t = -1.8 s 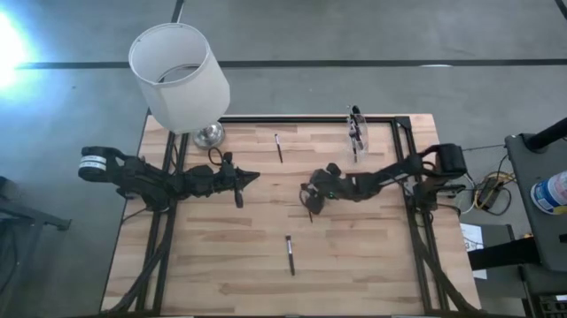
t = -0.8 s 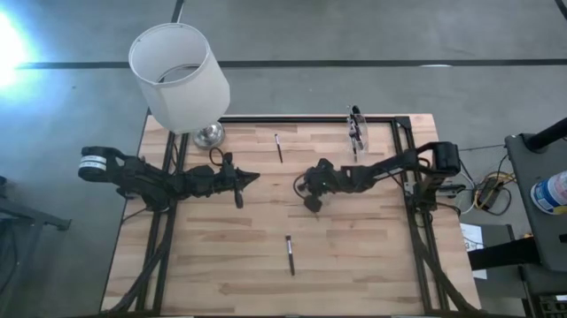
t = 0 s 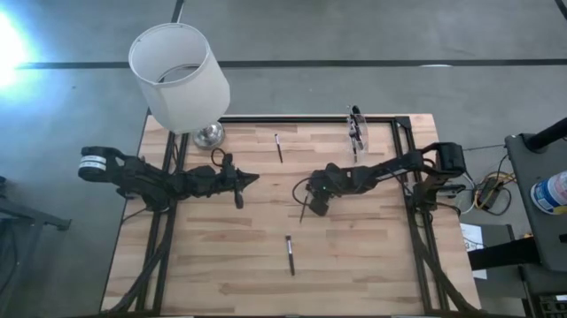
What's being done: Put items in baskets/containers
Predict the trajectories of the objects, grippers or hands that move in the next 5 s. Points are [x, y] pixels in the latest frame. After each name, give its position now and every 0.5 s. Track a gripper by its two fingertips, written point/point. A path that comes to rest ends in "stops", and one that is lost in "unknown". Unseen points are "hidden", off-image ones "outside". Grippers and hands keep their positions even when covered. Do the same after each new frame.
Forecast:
black wide-headed makeup brush: [307, 201] [307, 200] [307, 199] hidden hidden hidden [283, 190] [278, 188] [270, 185] [265, 185] [263, 187]
robot's left gripper: [260, 176]/[260, 176] [260, 176]/[260, 176] [260, 176]/[260, 176] [260, 177]/[260, 177] [260, 177]/[260, 177] [261, 178]/[261, 178] [257, 180]/[257, 180] [259, 186]/[259, 190] [258, 183]/[259, 189] [268, 186]/[269, 193] [271, 190]/[271, 192]
robot's right gripper: [312, 193]/[314, 189] [302, 187]/[303, 184] [301, 197]/[303, 189] [297, 199]/[297, 195] [292, 204]/[291, 198] [289, 202]/[289, 201] [285, 195]/[285, 195] [269, 176]/[270, 176] [266, 176]/[266, 176] [265, 182]/[265, 182] [263, 184]/[263, 183]

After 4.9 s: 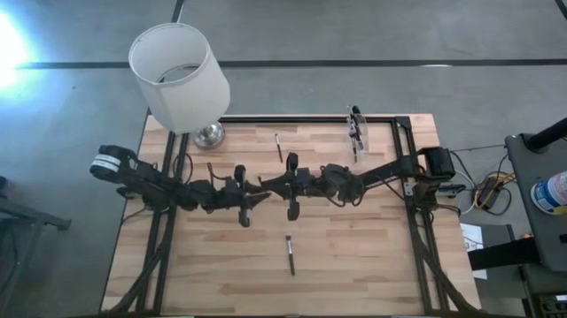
black wide-headed makeup brush: [263, 186] [263, 180] [263, 170] [268, 171] [270, 172] [271, 172] [277, 168] [288, 161] [336, 144] [358, 136] [355, 139]
robot's left gripper: [271, 189]/[271, 192] [271, 189]/[271, 189] [265, 172]/[266, 173] [271, 174]/[272, 174] [272, 174]/[272, 174] [273, 174]/[274, 175] [273, 174]/[275, 176] [268, 179]/[271, 183] [263, 183]/[263, 183] stops
robot's right gripper: [264, 183]/[264, 183] [270, 182]/[270, 179] [287, 177]/[287, 175] [271, 176]/[274, 166] [268, 171]/[271, 164] [269, 166]/[271, 161] [269, 165]/[270, 164] [285, 159]/[285, 159] [341, 139]/[341, 139] [361, 125]/[361, 125] [357, 130]/[358, 130]

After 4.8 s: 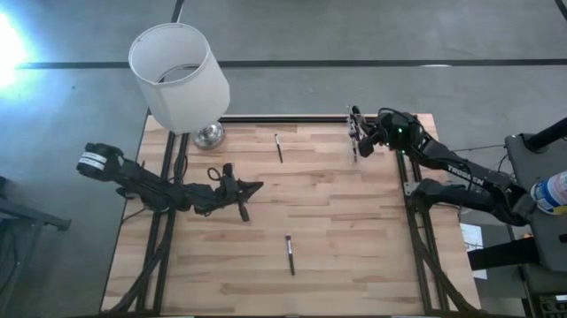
robot's left gripper: [263, 183]/[263, 183] [263, 183]/[263, 183] [263, 183]/[263, 183] [263, 184]/[263, 184] [263, 184]/[263, 184] [263, 184]/[263, 184] [270, 193]/[270, 193] [282, 182]/[282, 182] [279, 163]/[280, 164] [275, 150]/[281, 153] [275, 140]/[282, 143]
robot's right gripper: [361, 126]/[361, 126] [356, 132]/[356, 132] [354, 133]/[358, 130] [357, 128]/[358, 127] [355, 134]/[355, 134] [349, 143]/[349, 142] stops

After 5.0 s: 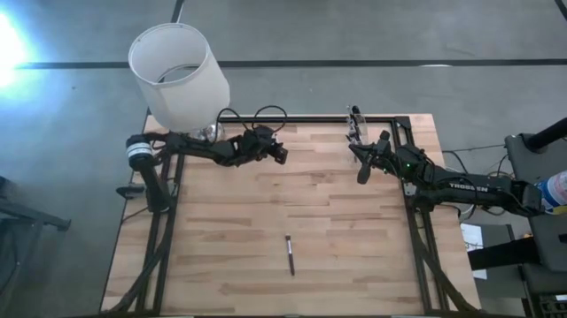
slim black and silver makeup brush: [279, 148] [279, 148] [279, 148] [271, 147] [264, 159] [266, 174] [273, 184] [281, 192] [286, 209] [291, 223] hidden
robot's left gripper: [275, 140]/[282, 143] [276, 138]/[283, 141] [271, 135]/[278, 138] [274, 137]/[277, 139] [270, 149]/[271, 149] [273, 173]/[274, 173] [273, 175]/[273, 175] [279, 178]/[279, 178] [280, 179]/[280, 179] [281, 186]/[281, 186] [286, 210]/[286, 210]
robot's right gripper: [349, 146]/[349, 146] [349, 146]/[349, 146] [349, 147]/[349, 147] [349, 147]/[349, 147] [348, 148]/[349, 148] [348, 150]/[348, 150] [338, 169]/[338, 169] [307, 188]/[306, 180] [285, 189]/[284, 180] [293, 193]/[292, 190] [325, 193]/[325, 193]

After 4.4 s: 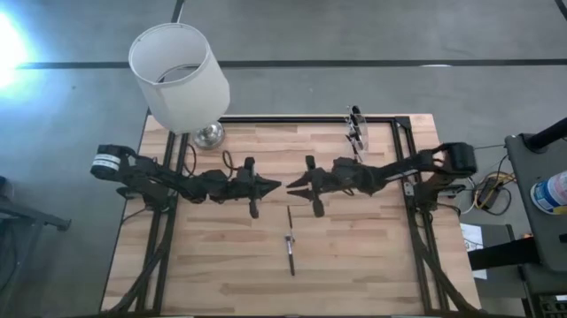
robot's left gripper: [280, 183]/[280, 183] [284, 205]/[284, 205] [293, 233]/[293, 234] [298, 235]/[296, 240] [294, 226]/[293, 231] [296, 213]/[295, 218] [295, 214]/[294, 219] [296, 215]/[294, 220] [294, 217]/[294, 218] [293, 209]/[293, 209] [273, 185]/[273, 185]
robot's right gripper: [286, 192]/[286, 188] [320, 193]/[320, 193] [333, 193]/[333, 193] [333, 195]/[333, 195] [333, 196]/[333, 196] [333, 196]/[333, 196] [333, 196]/[333, 196] [333, 197]/[333, 196] [333, 196]/[333, 196] [333, 197]/[333, 197] [331, 193]/[331, 192]

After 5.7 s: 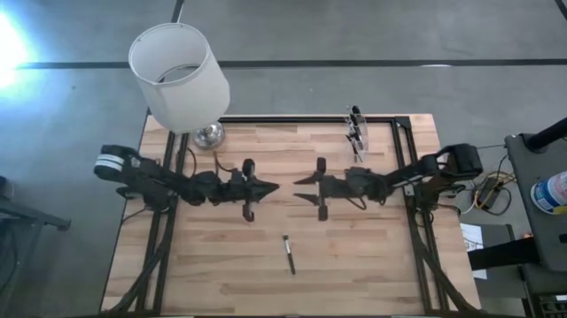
slim black and silver makeup brush: [277, 188] [279, 189] [280, 191] [281, 192] [281, 192] [282, 192] [282, 191] [287, 189] [300, 185] [322, 173] [356, 148]
robot's right gripper: [294, 193]/[294, 184] [283, 194]/[283, 182] [281, 197]/[281, 193] [279, 194]/[279, 193] [278, 193]/[278, 193] [278, 192]/[278, 192] [277, 194]/[276, 189] [277, 191]/[277, 191] [280, 191]/[280, 191] [325, 171]/[325, 171] [362, 133]/[362, 132]

